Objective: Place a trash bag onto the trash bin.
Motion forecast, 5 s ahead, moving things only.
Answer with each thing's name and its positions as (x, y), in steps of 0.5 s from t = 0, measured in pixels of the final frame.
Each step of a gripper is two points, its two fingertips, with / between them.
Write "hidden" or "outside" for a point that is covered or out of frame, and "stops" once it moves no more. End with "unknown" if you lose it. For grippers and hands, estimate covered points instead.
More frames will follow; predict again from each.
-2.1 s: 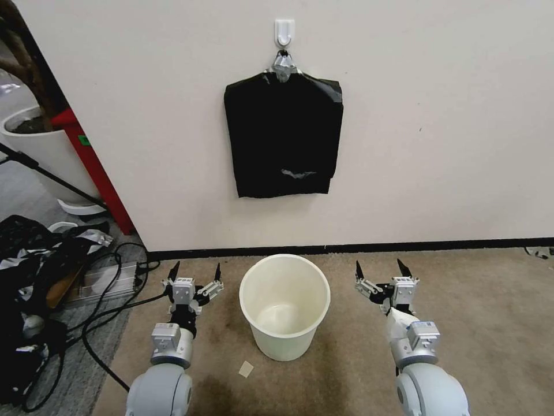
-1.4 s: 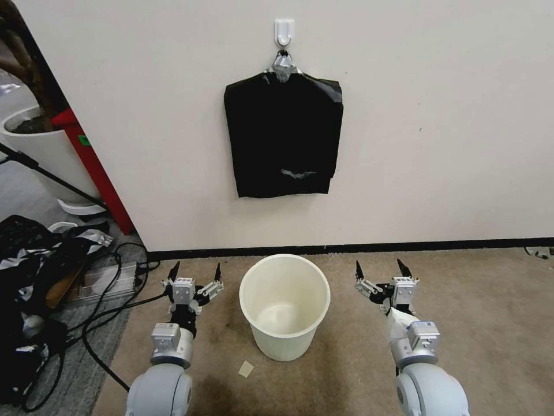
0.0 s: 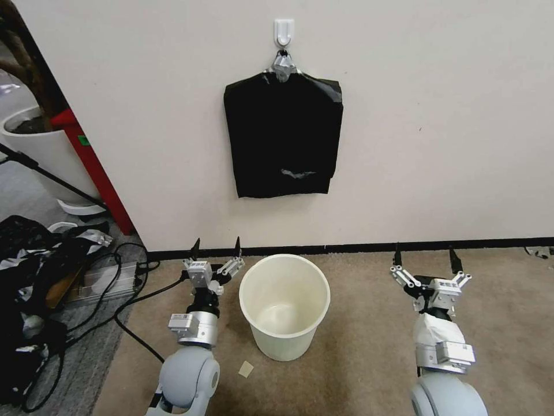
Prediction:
robot's left gripper: (200, 240)/(239, 239) (178, 248)/(220, 247) (165, 258)/(209, 257) (157, 258)/(203, 256) (153, 260)/(199, 257) (155, 261)/(200, 258) (158, 261)/(202, 258) (158, 262)/(203, 259) (161, 263)/(205, 261) (161, 261)/(204, 257) (153, 245)/(195, 240)
robot's right gripper: (451, 248)/(399, 244) (387, 222)/(349, 224) (334, 132)/(311, 123) (303, 89)/(278, 77) (286, 81)/(260, 66) (282, 61)/(260, 45) (289, 68)/(268, 53) (284, 60)/(276, 54) (290, 63)/(290, 63) (291, 120)/(291, 120) (290, 187)/(290, 187)

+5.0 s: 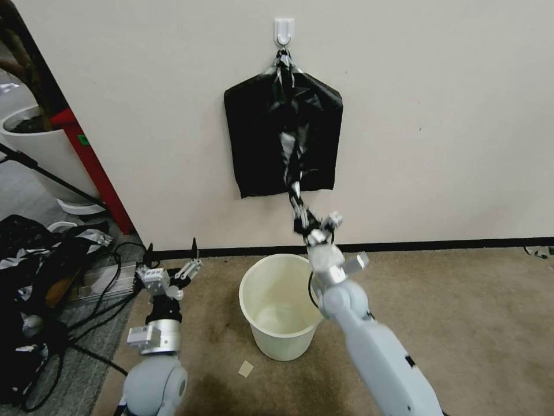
black trash bag: (285, 134) (284, 132) (284, 132) (284, 132) (284, 132) (285, 132) (286, 132) (287, 132) (289, 134) (291, 136) (294, 160)
robot's left gripper: (153, 245)/(195, 240) (193, 192)/(236, 206) (228, 122)/(269, 150) (264, 125)/(286, 146) (272, 134)/(278, 139) (277, 140)/(277, 140) (280, 138)/(280, 138) (280, 139)/(280, 140) (276, 139)/(276, 139) (273, 141)/(273, 141) (261, 161)/(261, 161)
robot's right gripper: (290, 187)/(290, 187) (296, 209)/(296, 209) (316, 197)/(310, 199) (359, 179)/(329, 189) (369, 136)/(325, 155) (342, 94)/(301, 118) (336, 97)/(309, 123) (334, 99)/(312, 125) (332, 102)/(313, 129) (329, 122)/(327, 125) (332, 179)/(332, 179)

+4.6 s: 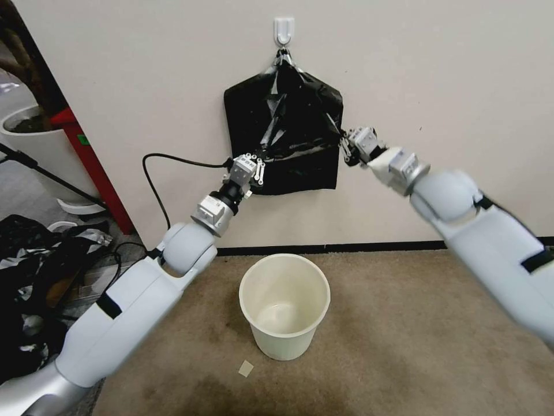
black trash bag: (292, 136) (295, 166) (298, 196) (297, 226) (294, 252) (293, 258) (295, 275) (293, 289) (291, 302) (287, 311) (286, 314)
robot's left gripper: (272, 142)/(272, 142) (260, 170)/(260, 170) (257, 185)/(257, 185) (261, 203)/(261, 203) (261, 226)/(262, 226) (265, 231)/(266, 231) (273, 251)/(273, 251) (268, 275)/(268, 275) (248, 304)/(248, 304) (234, 308)/(234, 309) (238, 312)/(238, 312)
robot's right gripper: (327, 125)/(327, 126) (329, 192)/(329, 192) (341, 208)/(341, 208) (343, 221)/(343, 221) (329, 252)/(329, 252) (328, 257)/(328, 257) (333, 276)/(333, 276) (328, 298)/(328, 298) (332, 330)/(331, 330) (328, 336)/(327, 336) (324, 340)/(324, 340)

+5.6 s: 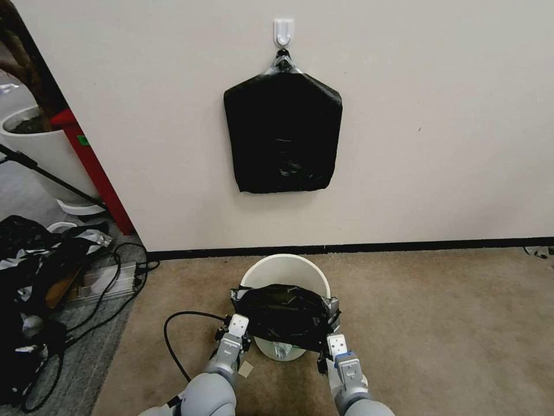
black trash bag: (285, 317) (285, 320) (286, 322) (286, 322) (287, 320) (280, 310) (281, 299) stops
white trash bin: (284, 305) (284, 305) (284, 305) (284, 305) (285, 304) (285, 299) (297, 293) (305, 297) (310, 300) stops
robot's left gripper: (241, 318)/(241, 318) (227, 323)/(241, 328) (211, 298)/(249, 310) (212, 273)/(253, 277) (210, 272)/(252, 270) (210, 274)/(251, 270) (195, 271)/(235, 264) (189, 278)/(229, 270) (188, 278)/(228, 270) stops
robot's right gripper: (325, 339)/(325, 339) (336, 343)/(318, 347) (362, 295)/(319, 299) (337, 257)/(307, 268) (326, 265)/(307, 275) (315, 267)/(309, 269) (334, 278)/(331, 277) (348, 300)/(347, 298) (356, 298)/(342, 286) (326, 294)/(297, 280) (299, 287)/(285, 281)

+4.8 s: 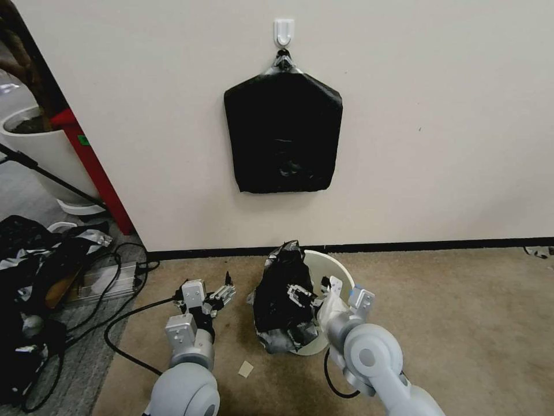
black trash bag: (284, 300) (285, 300) (288, 296) (292, 293) (291, 291) (289, 285) (287, 279) (285, 273) (282, 261) (276, 251) (279, 251)
white trash bin: (311, 301) (311, 301) (311, 301) (310, 301) (307, 300) (300, 290) (293, 281) (287, 271) (282, 260) (276, 251) (280, 249)
robot's left gripper: (189, 282)/(228, 274) (202, 282)/(238, 273) (247, 280)/(279, 276) (256, 291)/(289, 290) (261, 298)/(279, 298) (261, 292)/(264, 293) (249, 259)/(250, 260) (247, 247)/(249, 247) (241, 243)/(243, 243) stops
robot's right gripper: (306, 292)/(286, 283) (296, 280)/(292, 278) (312, 269)/(312, 269) (313, 275)/(313, 275) (313, 268)/(312, 268) (326, 260)/(326, 260) (351, 272)/(351, 272) (317, 305)/(315, 305) (331, 287)/(310, 296) (316, 278)/(292, 308) (294, 278)/(278, 301)

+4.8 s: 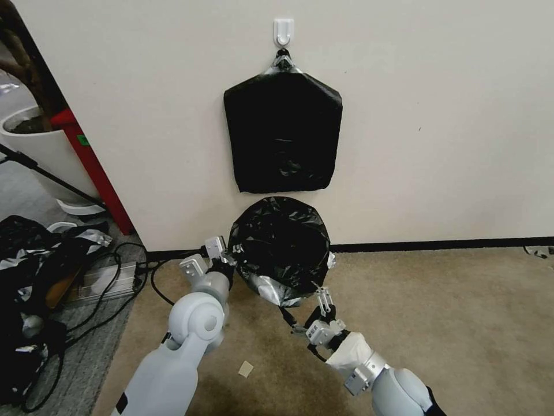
black trash bag: (280, 250) (279, 252) (282, 248) (286, 250) (289, 258) (297, 265) (308, 270) (319, 275) (325, 276) stops
white trash bin: (280, 250) (280, 248) (282, 246) (286, 250) (289, 258) (296, 265) (307, 271) (318, 277) (324, 279) stops
robot's left gripper: (241, 240)/(242, 240) (237, 238)/(238, 238) (243, 247)/(244, 246) (238, 236)/(239, 236) (244, 242)/(245, 242) (254, 250)/(255, 250) (268, 248)/(269, 248) (278, 250)/(279, 251) stops
robot's right gripper: (299, 277)/(279, 306) (284, 289)/(276, 302) (300, 288)/(300, 289) (300, 328)/(301, 343) (294, 260)/(276, 289) (307, 236)/(304, 236) (316, 244)/(316, 244) (316, 262)/(316, 262) (332, 262)/(332, 262) (310, 265)/(310, 265) (319, 270)/(318, 270)

